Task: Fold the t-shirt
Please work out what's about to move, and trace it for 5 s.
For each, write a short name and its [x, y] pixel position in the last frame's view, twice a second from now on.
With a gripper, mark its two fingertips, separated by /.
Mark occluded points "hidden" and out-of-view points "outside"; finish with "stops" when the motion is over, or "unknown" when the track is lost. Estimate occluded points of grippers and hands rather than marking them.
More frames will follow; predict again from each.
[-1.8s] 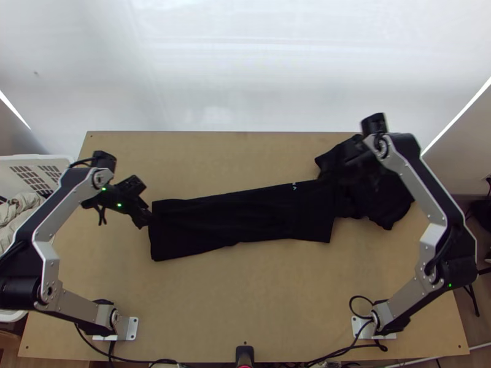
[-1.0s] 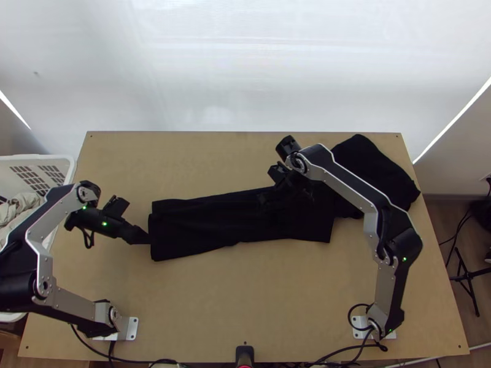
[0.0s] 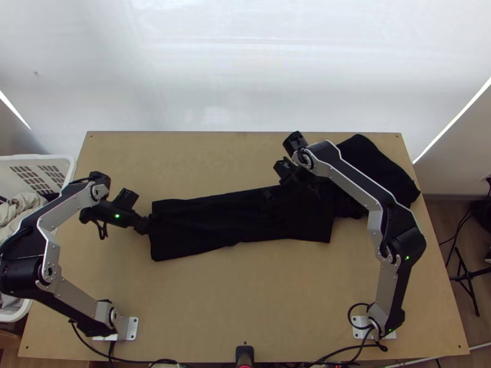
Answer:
black t-shirt: [250, 217] [251, 217] [218, 217] [176, 215] [188, 214] [210, 215] [220, 217] [224, 216] stops
robot's left gripper: [152, 231]/[164, 237] [168, 230]/[175, 234] [136, 224]/[137, 224] [93, 210]/[93, 210] [126, 188]/[127, 189] [185, 187]/[186, 188] [231, 195]/[231, 195] [254, 193]/[266, 212] [214, 176]/[227, 196] [175, 178]/[190, 198] [160, 176]/[177, 194]
robot's right gripper: [260, 209]/[280, 203] [266, 204]/[286, 200] [287, 192]/[308, 190] [308, 191]/[328, 191] [314, 194]/[335, 196] [314, 198]/[335, 200] [322, 198]/[343, 201] [322, 202]/[343, 205] [281, 210]/[301, 199] [225, 211]/[237, 194] [210, 218]/[218, 205]

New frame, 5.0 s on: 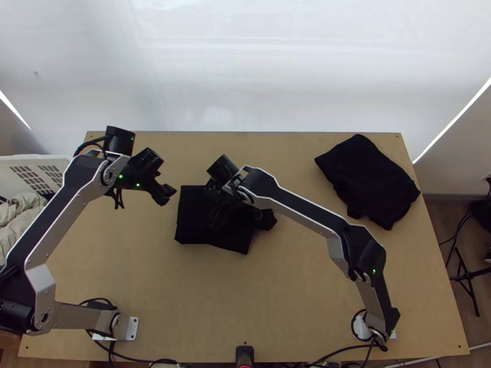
black t-shirt: [225, 216] [226, 216] [227, 216] [227, 216] [227, 216] [227, 216] [225, 215] [235, 208] [288, 180] [341, 152] [368, 152]
robot's left gripper: [160, 176]/[177, 194] [153, 175]/[170, 193] [155, 173]/[172, 191] [156, 172]/[173, 190] [157, 168]/[174, 186] [153, 168]/[171, 186] [151, 164]/[170, 182] [146, 163]/[165, 181] stops
robot's right gripper: [210, 218]/[218, 205] [225, 213]/[225, 212] [264, 217]/[264, 217] [275, 218]/[292, 211] [261, 201]/[277, 207] [260, 200]/[275, 207] [243, 211]/[259, 215] [251, 200]/[252, 200] [306, 154]/[307, 155] [358, 125]/[359, 126] [384, 145]/[385, 146]

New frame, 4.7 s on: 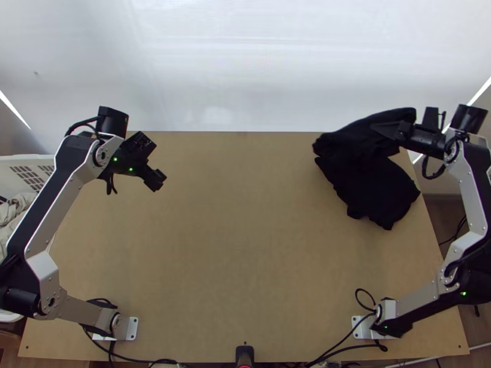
black t-shirt: [362, 140] [371, 161] [381, 181] stops
robot's left gripper: [148, 163]/[167, 181] [145, 161]/[164, 179] [144, 160]/[164, 178] [142, 163]/[162, 181] [119, 160]/[143, 174] [66, 145]/[100, 155] [36, 166]/[79, 172] [48, 190]/[89, 193] [63, 207]/[101, 210] [80, 213]/[114, 216] [87, 219]/[118, 221]
robot's right gripper: [370, 124]/[371, 125] [391, 165]/[392, 167] [401, 193]/[416, 207] [400, 161]/[431, 165] [382, 181]/[409, 185] [396, 139]/[430, 138] [399, 145]/[440, 141] [405, 190]/[447, 189] [390, 223]/[429, 223] [375, 218]/[409, 218] [360, 225]/[390, 224]

